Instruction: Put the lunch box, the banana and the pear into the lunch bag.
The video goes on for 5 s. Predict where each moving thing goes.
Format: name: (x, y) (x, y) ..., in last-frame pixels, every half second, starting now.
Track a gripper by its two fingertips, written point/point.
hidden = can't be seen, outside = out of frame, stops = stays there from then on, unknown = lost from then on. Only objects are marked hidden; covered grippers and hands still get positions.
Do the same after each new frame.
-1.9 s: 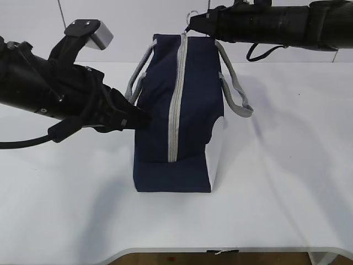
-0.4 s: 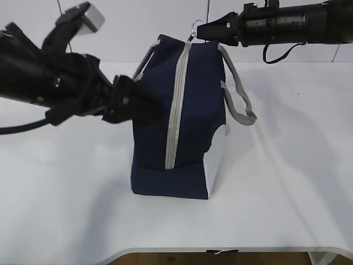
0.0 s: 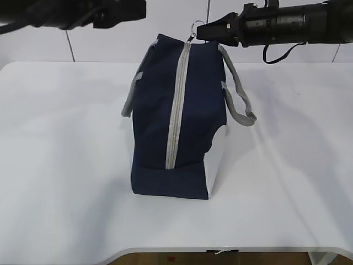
navy and white lunch bag: (178, 117) (178, 117) (178, 117) (174, 118) (174, 107) (169, 98) (163, 90) (162, 88) (163, 91) (160, 98) (154, 101)
robot's left gripper: (121, 8)/(146, 6) (149, 16)/(170, 14) (157, 39)/(173, 38) (167, 41)/(168, 41) (175, 26)/(176, 26) (174, 4)/(175, 4) outside outside outside (176, 18)/(177, 18) (161, 26)/(178, 26)
robot's right gripper: (201, 33)/(201, 33) (201, 34)/(201, 34) (201, 34)/(201, 34) (201, 33)/(201, 33) (204, 22)/(204, 23) (204, 22)/(204, 22) (202, 35)/(202, 35) (197, 25)/(203, 29) outside outside (243, 16)/(255, 14)

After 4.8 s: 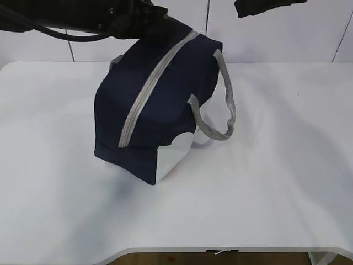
navy and white lunch bag: (156, 101) (152, 101) (148, 101) (145, 102) stops
robot's left gripper: (168, 24)/(173, 24) (150, 23)/(171, 25) outside (93, 34)/(109, 37) (4, 81)/(27, 85) outside outside outside outside outside outside
robot's right gripper: (239, 12)/(250, 10) (250, 16)/(263, 15) outside outside outside outside outside outside outside outside outside

